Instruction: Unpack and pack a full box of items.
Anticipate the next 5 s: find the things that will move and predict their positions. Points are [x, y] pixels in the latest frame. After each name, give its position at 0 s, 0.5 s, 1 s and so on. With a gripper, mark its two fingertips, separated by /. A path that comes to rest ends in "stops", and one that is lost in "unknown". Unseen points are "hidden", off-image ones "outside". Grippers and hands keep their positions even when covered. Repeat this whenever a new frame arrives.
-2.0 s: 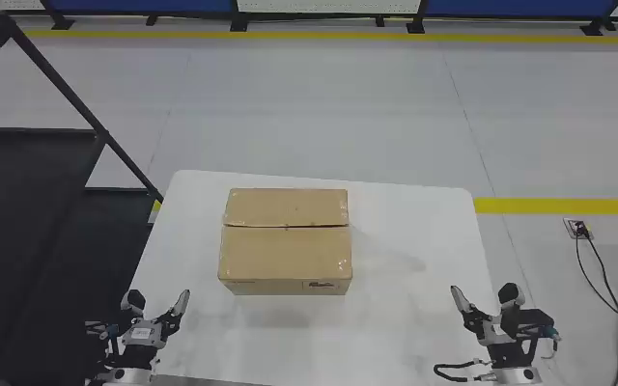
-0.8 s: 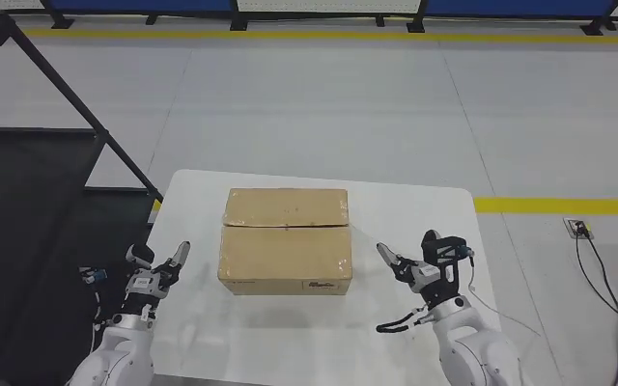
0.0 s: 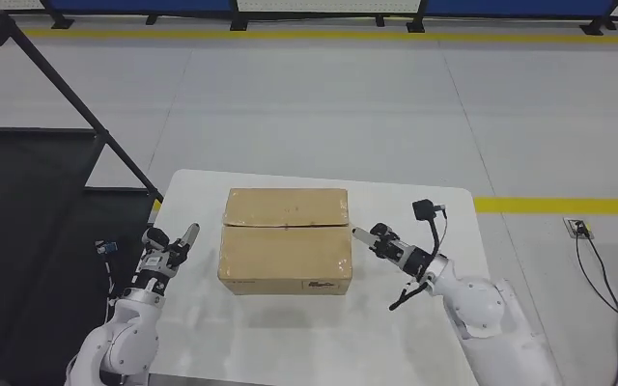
robot's left gripper: [154, 232]/[199, 226] [157, 234]/[197, 227] [162, 234]/[203, 228] [179, 241]/[215, 253] [199, 269]/[234, 306] [200, 269]/[237, 305] [202, 270]/[239, 306] [203, 272]/[241, 308] [204, 273]/[242, 309] [207, 270]/[245, 306] [206, 274]/[244, 312]
robot's right gripper: [353, 231]/[373, 231] [341, 226]/[353, 232] [354, 235]/[348, 237] [350, 295]/[347, 279] [335, 253]/[336, 261] [341, 229]/[334, 250] [344, 199]/[339, 236] [338, 172]/[334, 209] [328, 141]/[336, 176] [326, 140]/[334, 177] [325, 138]/[342, 173]

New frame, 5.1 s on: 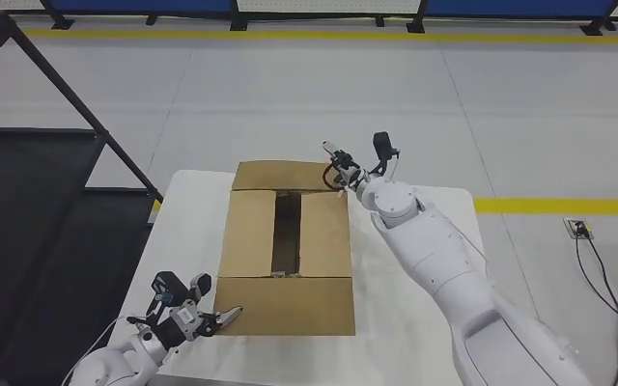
robot's left gripper: [205, 275]/[242, 312] [202, 274]/[237, 314] [196, 269]/[235, 303] [163, 249]/[208, 257] [178, 252]/[226, 259] [166, 253]/[214, 256] [171, 257]/[217, 272] [189, 264]/[236, 292] [204, 258]/[254, 284] [200, 252]/[253, 272] [185, 246]/[238, 261]
robot's right gripper: [324, 141]/[342, 176] [320, 150]/[338, 184] [318, 134]/[324, 169] [305, 151]/[315, 184] [283, 184]/[302, 212] [260, 208]/[286, 233] [246, 208]/[271, 233] [235, 198]/[262, 221] [234, 198]/[261, 220] [238, 197]/[264, 217] [258, 188]/[280, 212]

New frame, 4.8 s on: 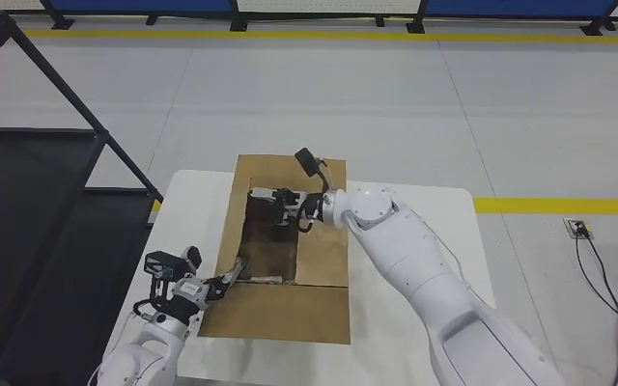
robot's left gripper: [191, 249]/[244, 265] [160, 243]/[214, 248] [133, 259]/[185, 251] [153, 265]/[204, 264] [112, 248]/[171, 241] [172, 219]/[230, 239] [246, 230]/[293, 253] [270, 241]/[309, 255] [303, 247]/[334, 247] [312, 230]/[344, 238] [346, 231]/[385, 244]
robot's right gripper: [251, 190]/[276, 213] [272, 173]/[288, 196] [295, 164]/[302, 185] [310, 168]/[312, 186] [321, 168]/[320, 187] [358, 179]/[349, 191] [390, 194]/[377, 201] [404, 209]/[387, 208] [440, 210]/[418, 209] [452, 204]/[427, 203] [501, 211]/[466, 205]

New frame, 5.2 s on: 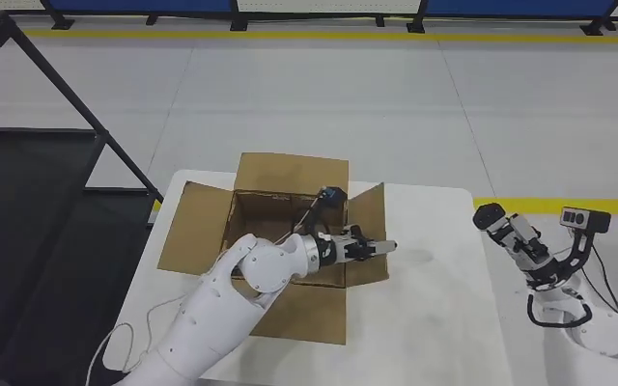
robot's left gripper: [357, 235]/[397, 246] [365, 248]/[405, 257] [365, 231]/[403, 241] [260, 203]/[281, 206] [153, 228]/[154, 220] [153, 229]/[153, 221] [129, 238]/[123, 226] [119, 242]/[110, 228] [127, 243]/[118, 222] [140, 239]/[138, 212] [154, 238]/[152, 212]
robot's right gripper: [517, 217]/[480, 208] [541, 222]/[506, 211] [526, 212]/[496, 203] [399, 202]/[408, 188] [279, 220]/[318, 200] [280, 219]/[319, 199] [263, 224]/[307, 194] [258, 218]/[304, 186] [254, 241]/[291, 200] [257, 249]/[291, 209] [246, 270]/[271, 222]

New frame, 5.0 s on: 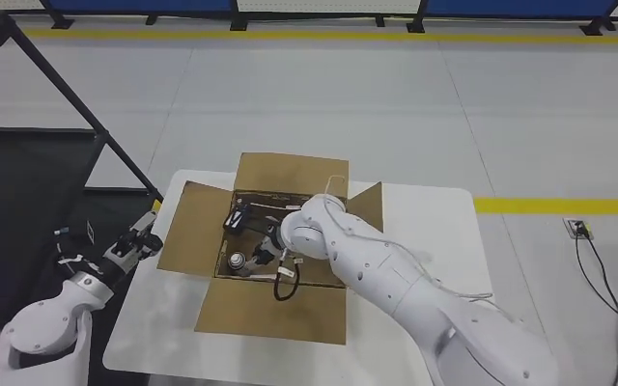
small bottle with white cap: [239, 264] [241, 265] [242, 267] [241, 273] [248, 276] [249, 275] [248, 262] [247, 245] [250, 246] [301, 237] [385, 223]
robot's left gripper: [154, 238]/[152, 212] [170, 232]/[171, 226] [173, 236]/[173, 236] [170, 247]/[170, 247] [177, 251]/[177, 251] [178, 251]/[178, 251] [174, 247]/[174, 247] [172, 247]/[172, 237] [166, 255]/[165, 234] stops
robot's right gripper: [246, 270]/[271, 222] [243, 273]/[269, 226] [241, 279]/[262, 229] [241, 286]/[261, 234] [238, 293]/[256, 241] [239, 290]/[251, 253] [240, 261]/[245, 249] [238, 245]/[244, 233] [245, 244]/[252, 232] [249, 229]/[258, 217] [364, 220]/[381, 211]

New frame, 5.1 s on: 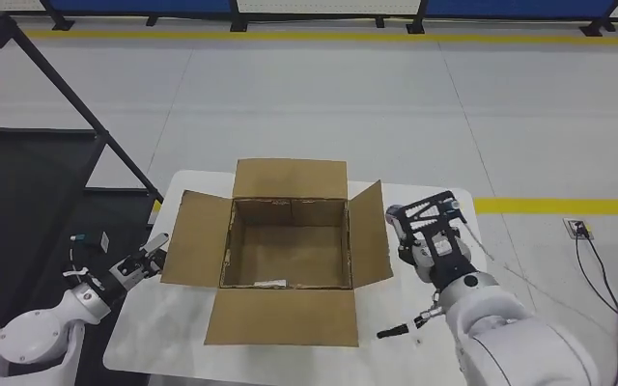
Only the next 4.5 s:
small bottle with white cap: [402, 220] [464, 262] [461, 267] [454, 270] hidden hidden hidden hidden hidden hidden
robot's left gripper: [166, 255]/[165, 234] [166, 255]/[165, 234] [166, 255]/[165, 234] [166, 255]/[165, 234] [163, 252]/[161, 230] [145, 235]/[138, 210] [145, 235]/[138, 211] [148, 238]/[140, 213] [154, 254]/[157, 231] [155, 261]/[158, 237]
robot's right gripper: [396, 217]/[414, 211] [465, 260]/[480, 259] [458, 259]/[472, 259] [446, 263]/[474, 262] [432, 247]/[494, 241] [346, 223]/[400, 179] [336, 220]/[387, 174] [324, 220]/[373, 171] [276, 222]/[307, 167] [273, 227]/[301, 173]

